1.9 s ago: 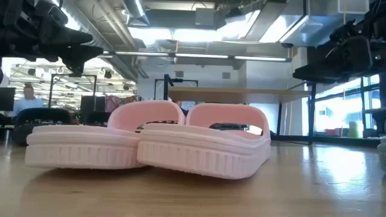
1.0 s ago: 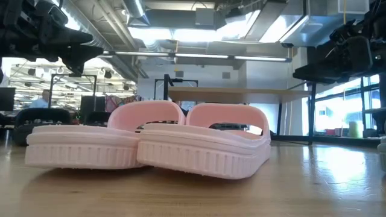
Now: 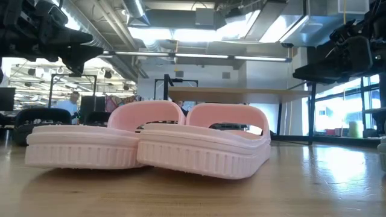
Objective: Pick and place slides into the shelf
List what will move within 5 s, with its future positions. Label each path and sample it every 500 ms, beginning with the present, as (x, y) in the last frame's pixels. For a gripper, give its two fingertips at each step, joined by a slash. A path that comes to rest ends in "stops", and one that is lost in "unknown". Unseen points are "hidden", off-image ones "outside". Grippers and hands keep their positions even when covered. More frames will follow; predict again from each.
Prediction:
robot's right gripper: (290, 72)/(288, 75) (290, 73)/(288, 75) (290, 73)/(288, 75) (290, 73)/(288, 75) (290, 71)/(288, 76) (290, 67)/(288, 74) (290, 62)/(288, 71) (292, 26)/(288, 35) (293, 27)/(294, 35) outside outside

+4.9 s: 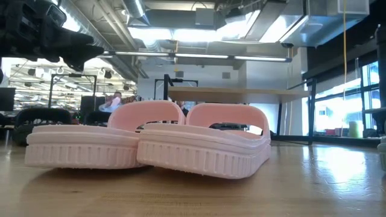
green slide sandal: hidden hidden hidden hidden hidden (289, 35) (269, 37) (260, 49) (270, 69) (281, 80) (286, 84)
robot's right gripper: outside outside outside outside outside (279, 38)/(279, 38) (243, 34)/(243, 34) (256, 51)/(256, 51) (264, 66)/(264, 66) (273, 82)/(273, 82) (274, 85)/(274, 83)

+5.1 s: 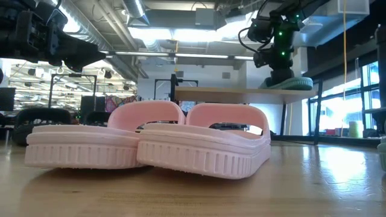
green slide sandal: (384, 153) (384, 153) (384, 153) (384, 153) (384, 153) (384, 153) (385, 151) (376, 121) (319, 36) (245, 21) (251, 46)
robot's right gripper: (274, 85)/(274, 82) (270, 81)/(270, 74) (284, 57)/(286, 56) (327, 51)/(328, 54) outside outside outside outside (263, 17)/(263, 17) (234, 20)/(234, 20) (235, 49)/(235, 49)

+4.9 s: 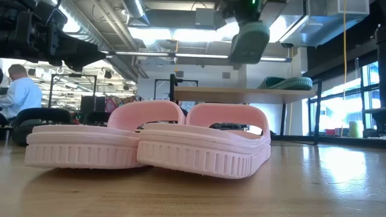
green slide sandal: (250, 43) (254, 57) (259, 71) (263, 81) stops
robot's right gripper: (239, 42)/(239, 42) (235, 71)/(235, 71) (241, 75)/(241, 75) (247, 79)/(246, 79) (248, 82)/(246, 77) (249, 78)/(246, 71) (253, 55)/(252, 47) (240, 22)/(238, 26) (236, 48)/(230, 51) (232, 75)/(226, 73) (226, 117)/(225, 106)

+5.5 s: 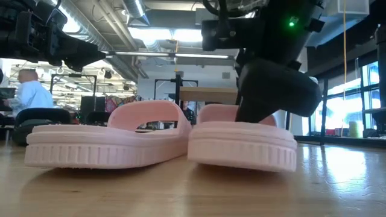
pink slide sandal: (241, 140) (287, 117) (294, 31) (301, 63) (308, 95) (315, 127) (310, 133) (308, 135) (307, 135) (305, 135) (297, 135)
robot's right gripper: (234, 130)/(234, 119) (245, 115)/(245, 115) (266, 44)/(266, 44) (299, 94)/(299, 94) (293, 113)/(293, 113) (293, 121)/(293, 119) (293, 122)/(292, 117) (291, 109)/(289, 106) (360, 116)/(345, 122) (338, 138)/(328, 139) (303, 135)/(301, 133)

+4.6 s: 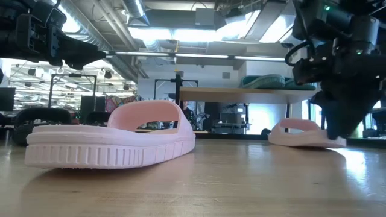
pink slide sandal: (305, 135) (296, 134) (286, 134) stops
pink slide sandal: (113, 139) (113, 139) (113, 139) (113, 139) (113, 139) (113, 139) (119, 138) (127, 136) (160, 126) (228, 72) (287, 75)
robot's right gripper: (329, 137)/(320, 138) (299, 134)/(298, 132) (299, 135)/(300, 131) (281, 116)/(282, 115) (233, 63)/(230, 68) (175, 78)/(176, 77) (159, 110)/(163, 103) (165, 125)/(168, 116) (166, 123)/(168, 119) (216, 71)/(216, 71) (272, 71)/(272, 71)

